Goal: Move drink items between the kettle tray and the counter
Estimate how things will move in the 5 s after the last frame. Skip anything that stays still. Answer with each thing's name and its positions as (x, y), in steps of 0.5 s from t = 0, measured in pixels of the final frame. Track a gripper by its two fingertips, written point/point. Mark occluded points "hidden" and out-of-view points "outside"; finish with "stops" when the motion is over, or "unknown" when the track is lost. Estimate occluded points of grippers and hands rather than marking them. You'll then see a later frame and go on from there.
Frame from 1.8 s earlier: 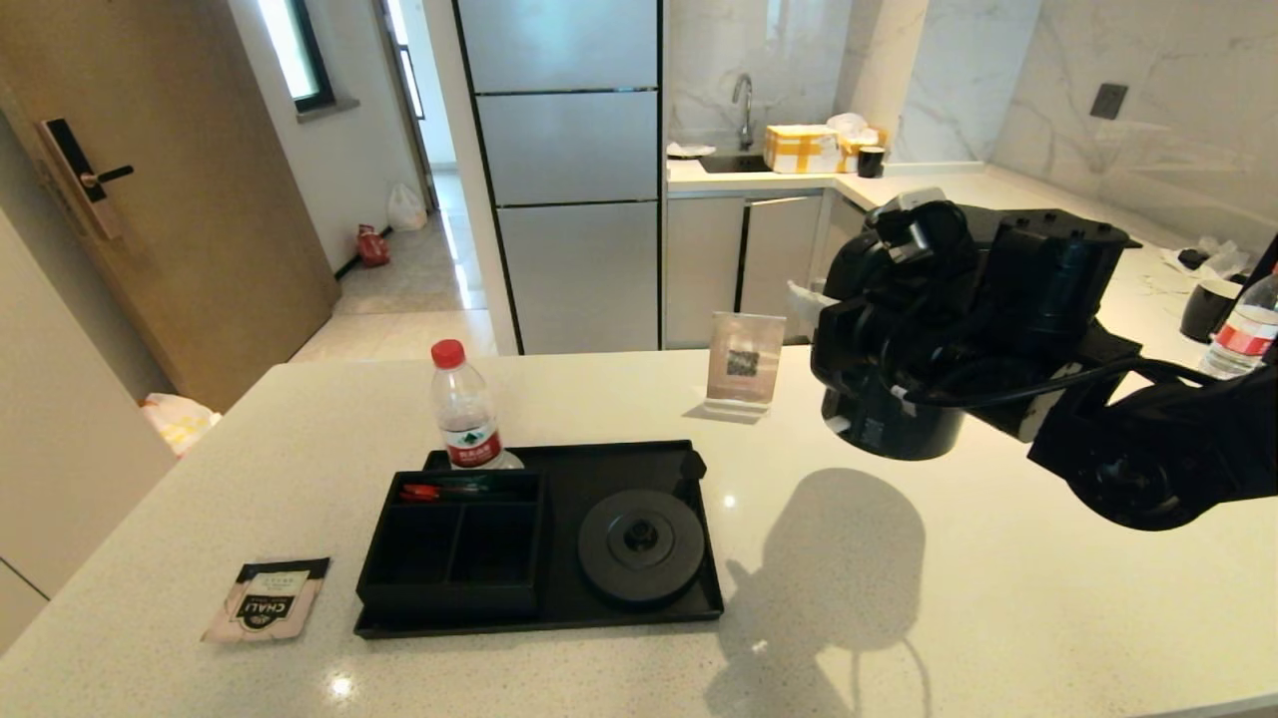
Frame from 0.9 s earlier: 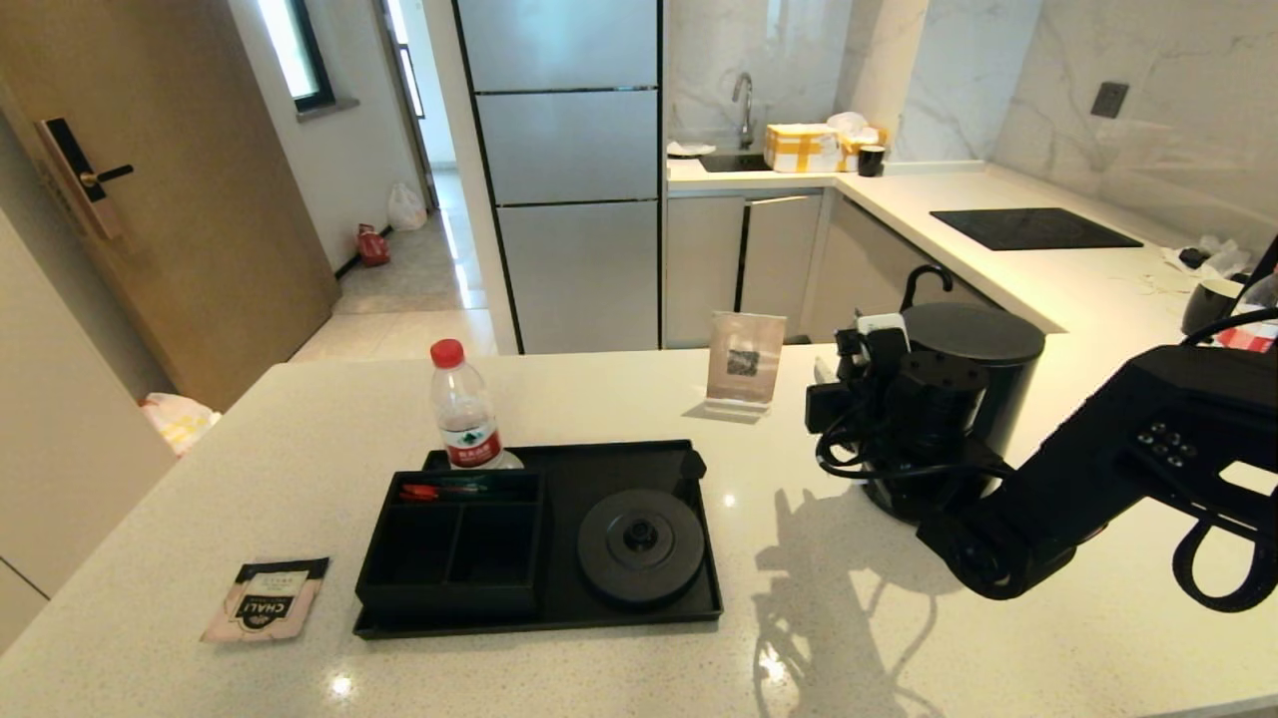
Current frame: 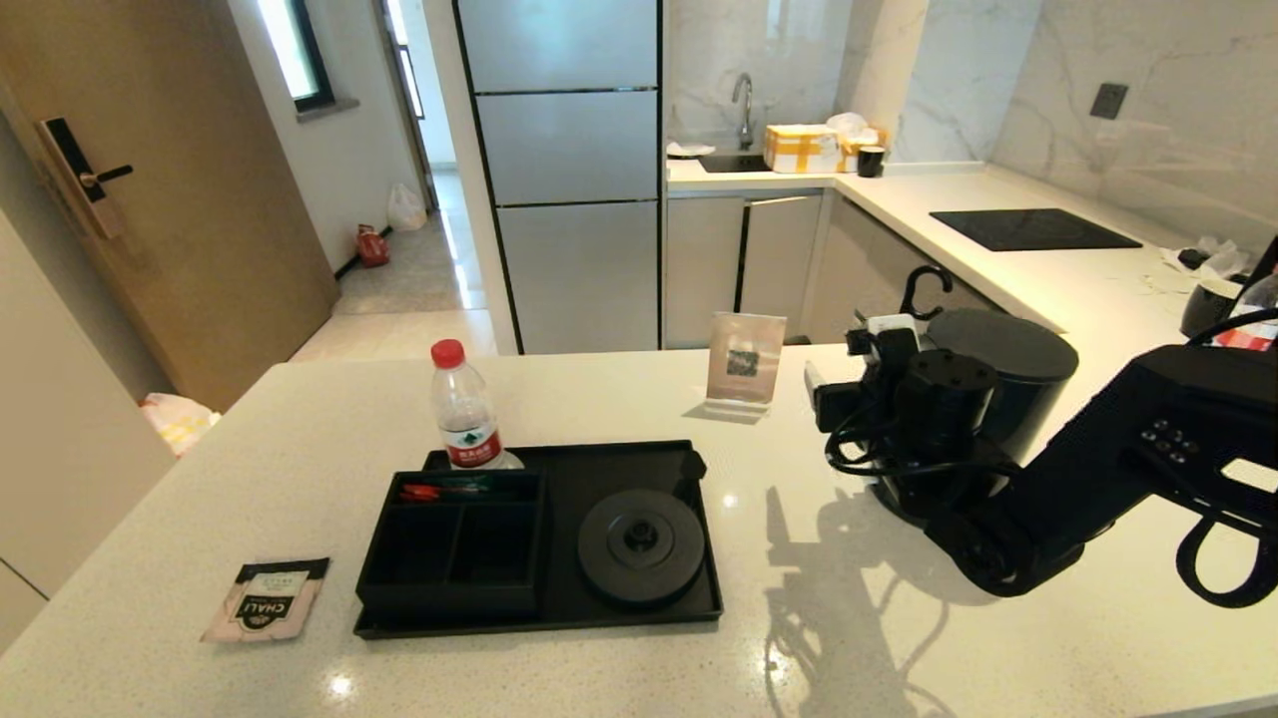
robot's right gripper: (811, 371)/(878, 363) (817, 372)/(899, 363) (817, 374)/(905, 364) (814, 400)/(901, 387) (838, 411)/(931, 397) (907, 446)/(1010, 432) (1049, 405)/(1102, 400) (1271, 352)/(1272, 352) outside outside outside

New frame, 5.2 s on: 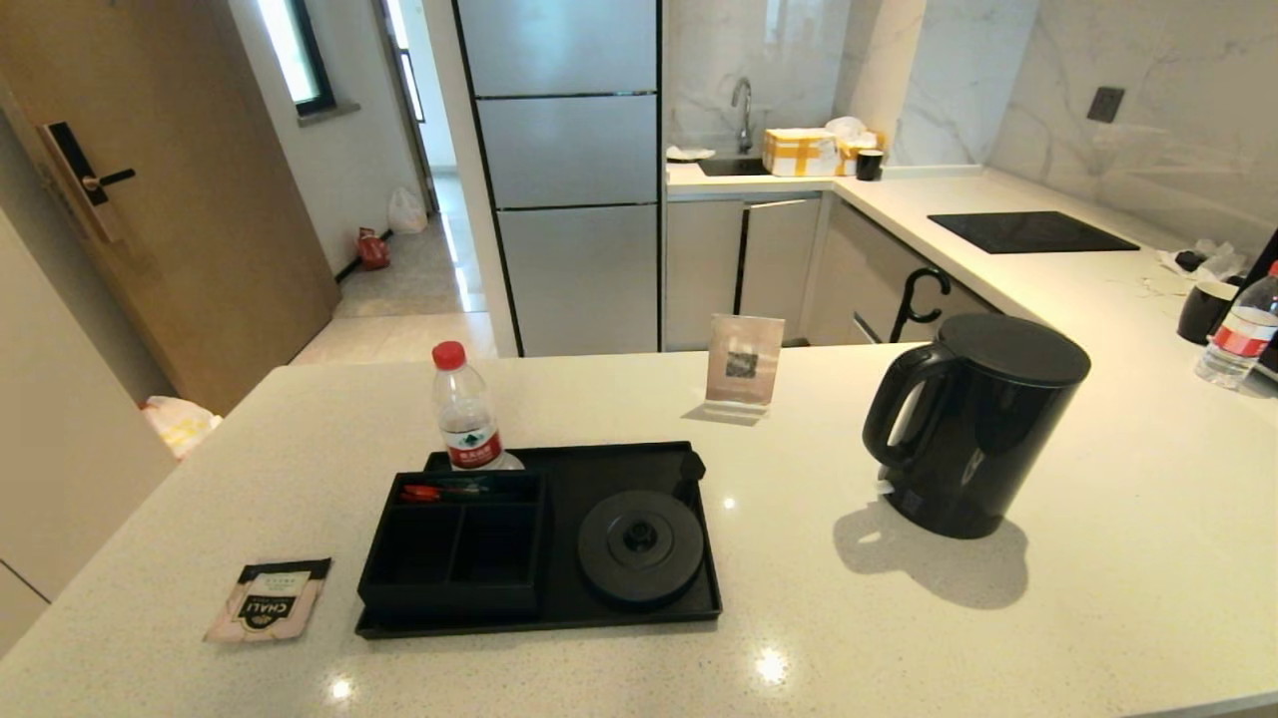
robot's left gripper: outside outside outside outside outside outside outside outside outside (139, 677)/(145, 675) (132, 643)/(204, 613)

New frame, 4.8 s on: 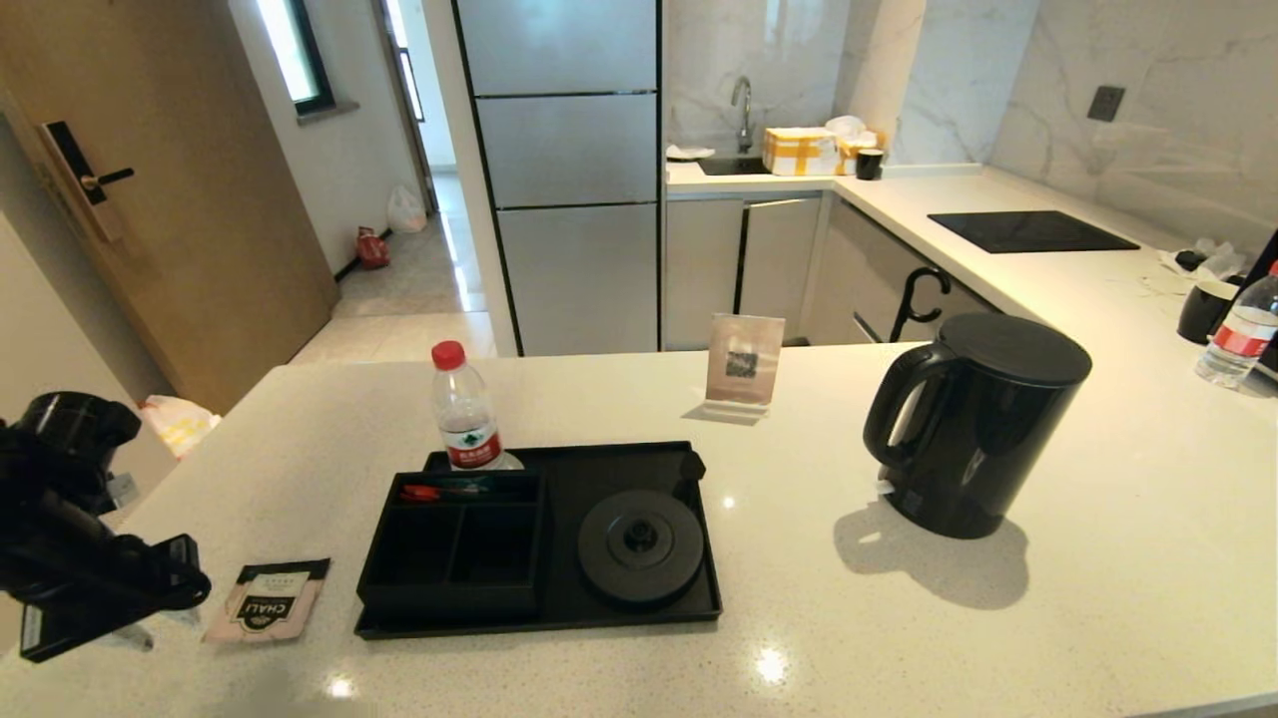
pink and black tea packet: (268, 600) (268, 600) (268, 600) (264, 599) (258, 593) (251, 581) (243, 569) (256, 534) (282, 484) (335, 468) (398, 464)
robot's left gripper: (142, 646)/(186, 627) (132, 652)/(227, 614) (193, 631)/(299, 594) (206, 627)/(315, 586) (201, 632)/(309, 590) (228, 623)/(287, 600) (252, 612)/(258, 610) (247, 530)/(252, 528) (286, 504)/(292, 502) (416, 507)/(421, 504) (463, 482)/(467, 479)

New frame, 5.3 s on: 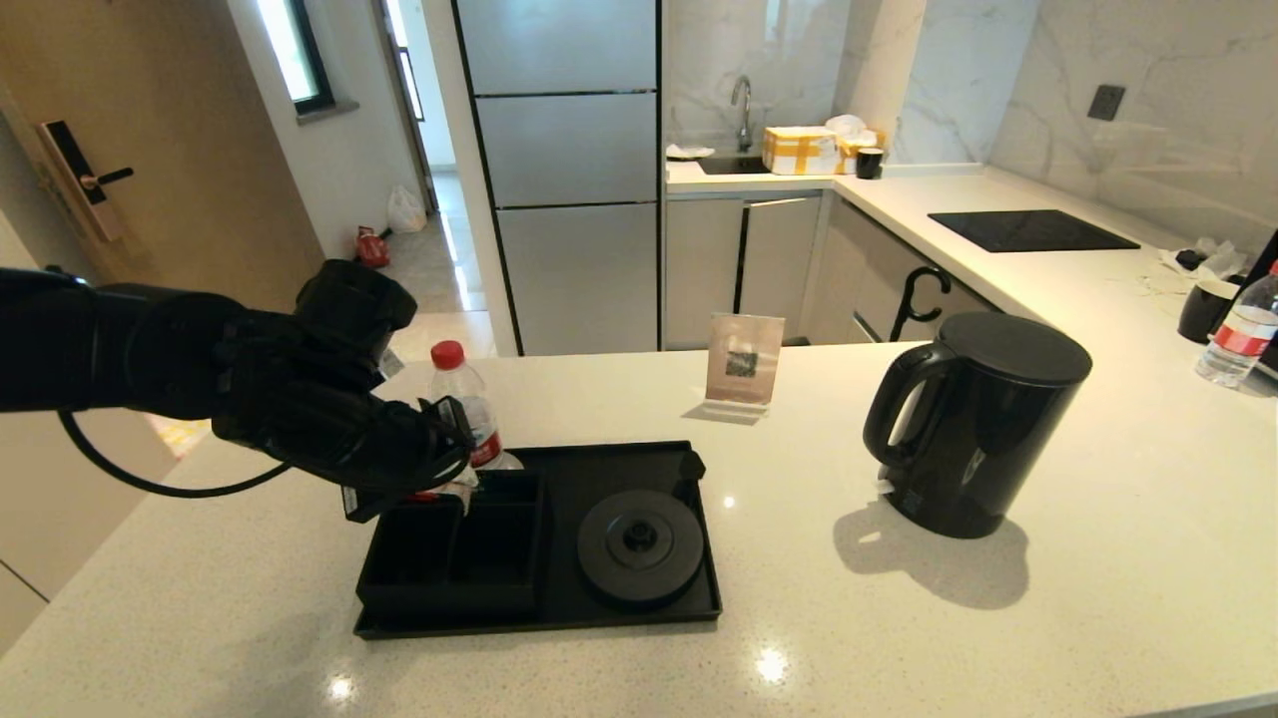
pink and black tea packet: (439, 461) (386, 473) (387, 491) (402, 526) (409, 544) (411, 546) (411, 546) (416, 541) (421, 537) stops
robot's left gripper: (460, 486)/(464, 483) (386, 495)/(390, 491) (397, 509)/(401, 506) (409, 545)/(414, 542) (411, 568)/(415, 564) (412, 568)/(417, 565) (410, 568)/(419, 562) (381, 583)/(445, 540) (363, 579)/(450, 520) (320, 526)/(418, 450) (191, 524)/(260, 475)

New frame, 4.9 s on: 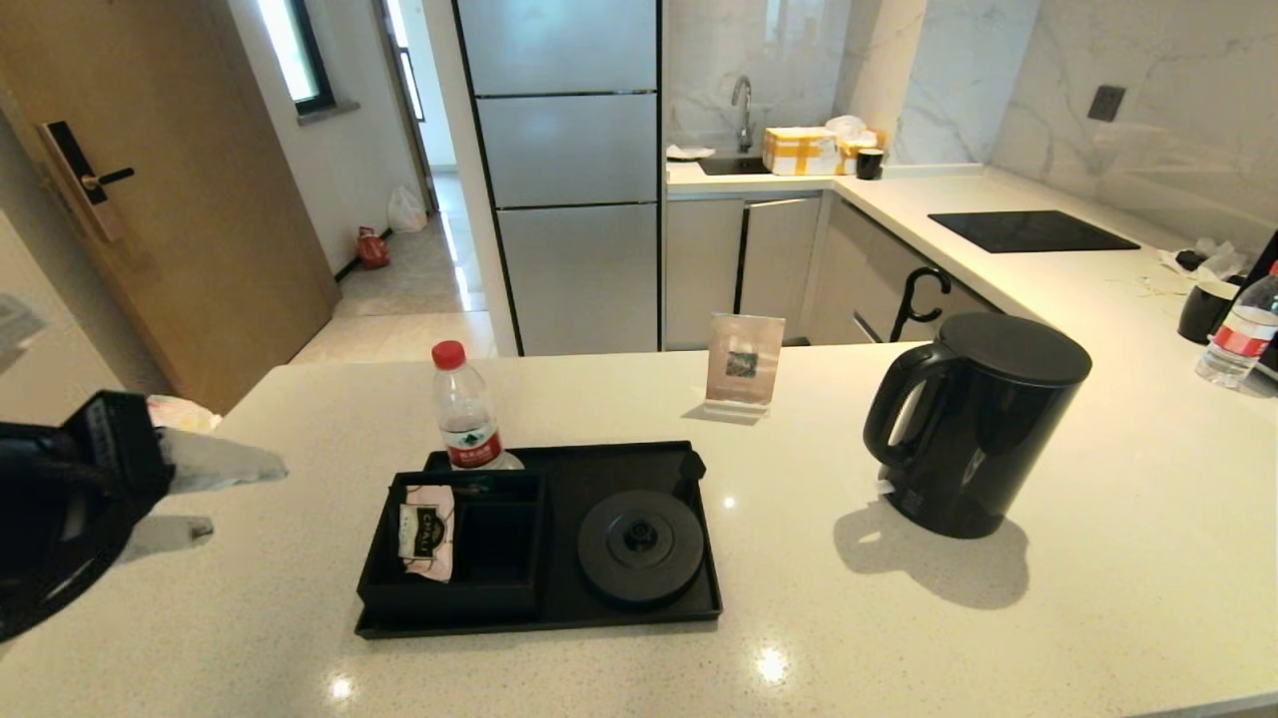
robot's left gripper: (207, 518)/(282, 463) outside outside outside outside stops
robot's right gripper: outside outside outside outside outside outside outside outside (1107, 540)/(1109, 540) (900, 510)/(925, 507) (841, 446)/(899, 450)

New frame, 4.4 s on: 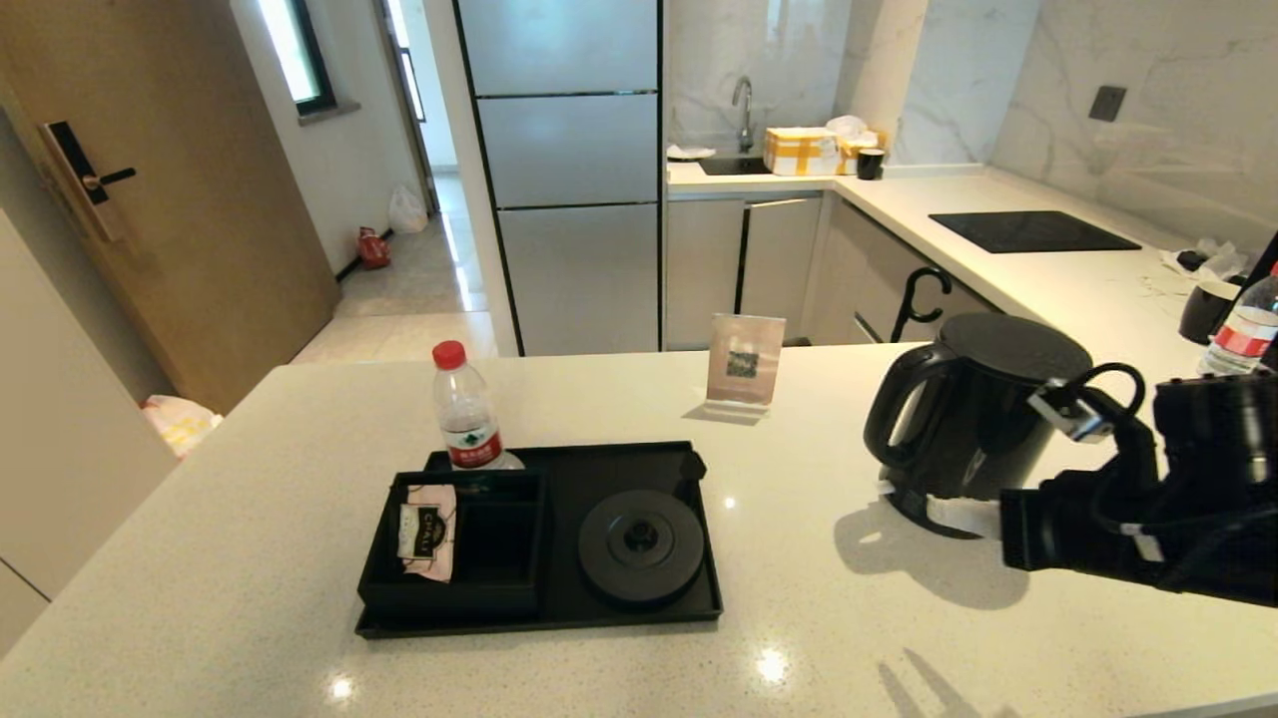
black electric kettle: (978, 423) (978, 423) (978, 423) (978, 423) (978, 423) (975, 423) (966, 424) (961, 421) (919, 420) (840, 428) (762, 437)
robot's right gripper: (927, 515)/(944, 514) (845, 449)/(898, 452) (835, 427)/(906, 432) (815, 403)/(895, 411) (803, 406)/(884, 415) (825, 410)/(861, 413) (836, 412)/(856, 413) (825, 408)/(844, 405) (777, 403)/(797, 394) (667, 446)/(684, 430) (620, 478)/(635, 460)

